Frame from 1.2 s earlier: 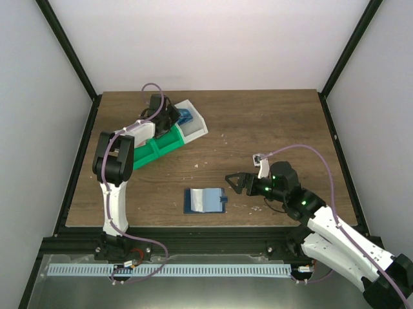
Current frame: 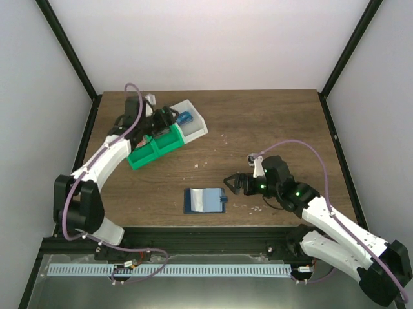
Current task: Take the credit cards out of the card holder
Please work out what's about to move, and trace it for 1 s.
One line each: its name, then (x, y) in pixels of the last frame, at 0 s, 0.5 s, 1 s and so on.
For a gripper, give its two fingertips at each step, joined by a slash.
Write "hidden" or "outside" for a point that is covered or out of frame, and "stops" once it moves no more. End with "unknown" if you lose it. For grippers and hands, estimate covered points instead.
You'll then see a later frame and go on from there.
robot's left gripper: (165, 121)/(177, 113) (176, 169)/(186, 166) (161, 164)/(174, 165)
robot's right gripper: (224, 180)/(242, 179) (226, 188)/(243, 187) (236, 163)/(256, 162)

